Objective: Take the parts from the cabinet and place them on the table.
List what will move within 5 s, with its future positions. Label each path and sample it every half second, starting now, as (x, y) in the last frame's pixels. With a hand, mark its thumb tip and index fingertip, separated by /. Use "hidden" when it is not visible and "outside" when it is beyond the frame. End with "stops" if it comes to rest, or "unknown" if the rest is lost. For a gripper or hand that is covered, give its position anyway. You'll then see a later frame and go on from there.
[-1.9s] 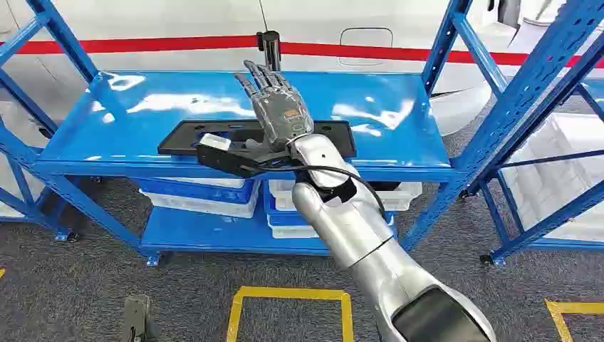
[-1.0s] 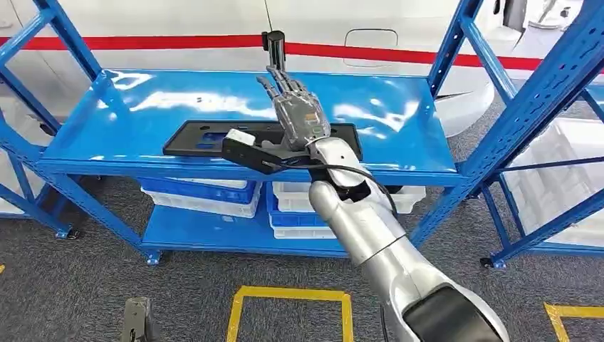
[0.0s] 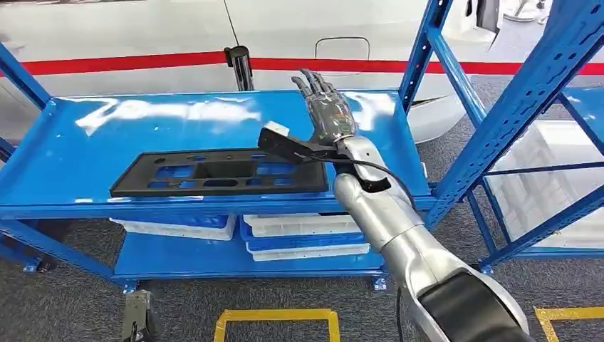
black plastic license plate holder: (222, 172) (185, 190) (197, 193) (195, 193) (203, 194) (208, 194) (206, 193) (208, 193) (211, 193) (215, 197) (216, 197)
right robot hand: (295, 142)/(293, 77) (302, 158)/(297, 90) (277, 210)/(272, 147) (228, 253)/(197, 194) (192, 265)/(146, 209) (180, 263)/(130, 208) (183, 259)/(140, 205) (206, 234)/(191, 186) (233, 224)/(218, 181) (235, 222)/(224, 190) (234, 217)/(225, 191)

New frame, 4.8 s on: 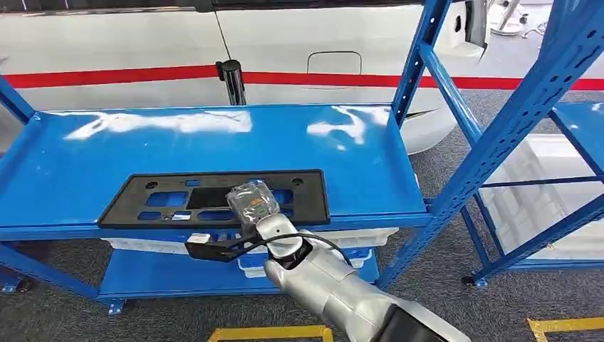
black plastic license plate holder: (218, 199) (212, 193) (189, 182) (161, 169) (133, 157) (185, 102) (257, 38) (226, 61) (219, 83) (222, 83) (270, 83)
right robot hand: (236, 221)/(227, 196) (230, 210)/(221, 185) (218, 201)/(204, 174) (203, 193)/(184, 162) (188, 185)/(164, 151) (208, 135)/(216, 100) (236, 76)/(285, 40) (220, 100)/(253, 69) (223, 124)/(247, 96) (232, 130)/(255, 103) (270, 125)/(296, 102)

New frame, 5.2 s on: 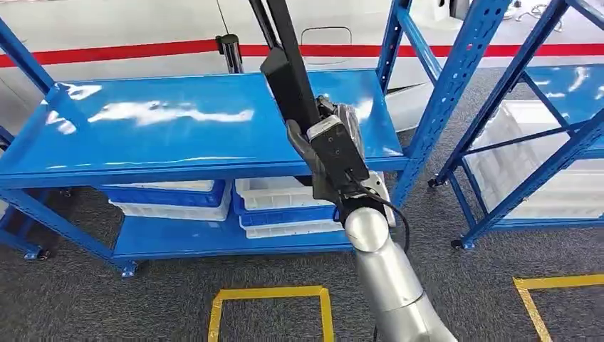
black plastic license plate holder: (294, 80) (335, 84) (350, 90) (367, 100) (375, 100) (365, 101) (361, 104) (369, 113) (362, 114) (349, 115) (342, 118)
right robot hand: (290, 122)/(317, 102) (324, 130)/(356, 113) (338, 134)/(371, 120) (355, 143)/(388, 130) (364, 141)/(398, 128) (356, 144)/(390, 130) (352, 152)/(385, 138) (359, 164)/(392, 151) (353, 163)/(387, 150) (344, 163)/(375, 148) (340, 168)/(370, 151)

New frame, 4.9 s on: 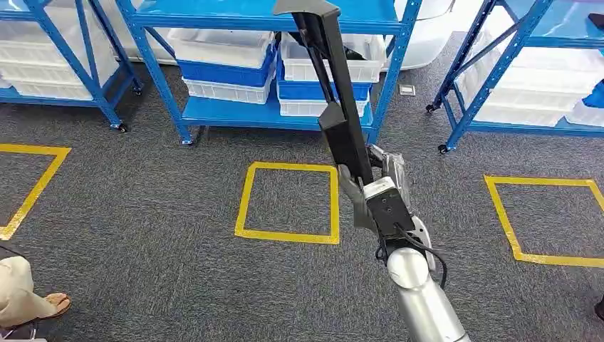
black plastic license plate holder: (343, 118) (337, 120) (330, 128) (330, 136) (323, 121) (315, 99) (320, 99) (326, 105) (334, 113) (338, 116) (344, 121)
right robot hand: (341, 167)/(371, 151) (337, 170)/(365, 153) (336, 178)/(362, 159) (339, 188)/(363, 169) (335, 173)/(360, 154) (329, 153)/(357, 131) (337, 152)/(364, 130) (344, 158)/(372, 137) (354, 168)/(382, 149) (356, 171)/(384, 152) (359, 175)/(388, 156)
human hand on the right: outside (15, 199)/(5, 212) (65, 183)/(53, 193) (97, 162)/(86, 170) (125, 145)/(114, 152) (153, 127)/(143, 133) (195, 114)/(185, 120) (218, 106)/(209, 112) (257, 103)/(247, 109) (287, 104)/(277, 109) (318, 105)/(309, 110)
human hand on the left: outside outside outside outside outside outside outside (17, 1)/(21, 8) (83, 0)/(88, 4) outside outside

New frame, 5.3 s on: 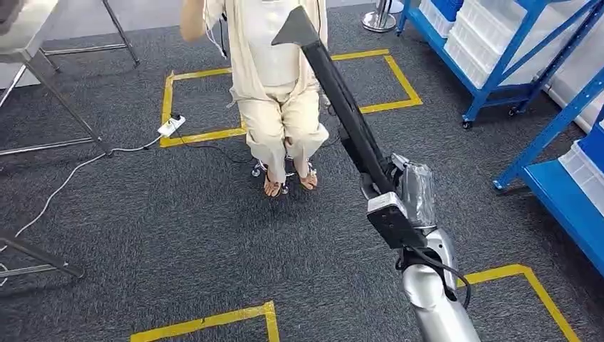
black plastic license plate holder: (349, 125) (344, 121) (347, 122) (347, 123) (343, 120) (338, 117) (328, 113) (312, 106) (296, 100) (285, 93) (283, 83)
right robot hand: (363, 178)/(394, 159) (360, 175)/(390, 155) (361, 176)/(391, 156) (361, 176)/(391, 157) (358, 174)/(387, 154) (354, 171)/(382, 151) (347, 166)/(373, 146) (334, 159)/(358, 138) (320, 151)/(342, 130) (312, 144)/(333, 123) (310, 138)/(333, 117)
human hand on the right: (337, 108)/(328, 112) (376, 114)/(367, 115) (409, 124)/(400, 125) (448, 141)/(438, 140) (488, 165)/(478, 162) (528, 190)/(518, 186) (552, 205)/(542, 200) outside outside outside outside

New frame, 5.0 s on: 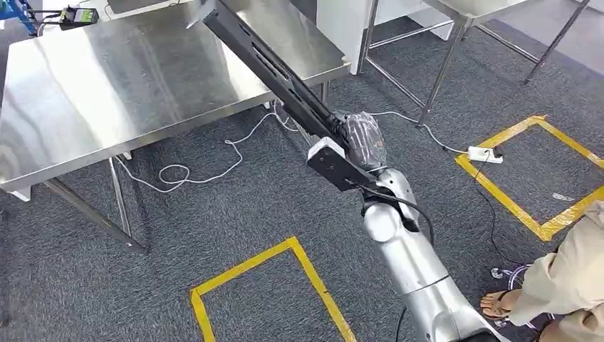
black plastic license plate holder: (283, 83) (291, 88) (307, 91) (315, 97) (319, 98) (315, 102) (314, 97) (311, 96) (303, 91) (297, 87) (297, 89)
right robot hand: (310, 138)/(333, 117) (320, 137)/(343, 115) (334, 139)/(356, 114) (343, 145)/(364, 119) (347, 147)/(367, 122) (343, 150)/(364, 125) (343, 147)/(363, 122) (339, 146)/(359, 120) (334, 141)/(354, 115) stops

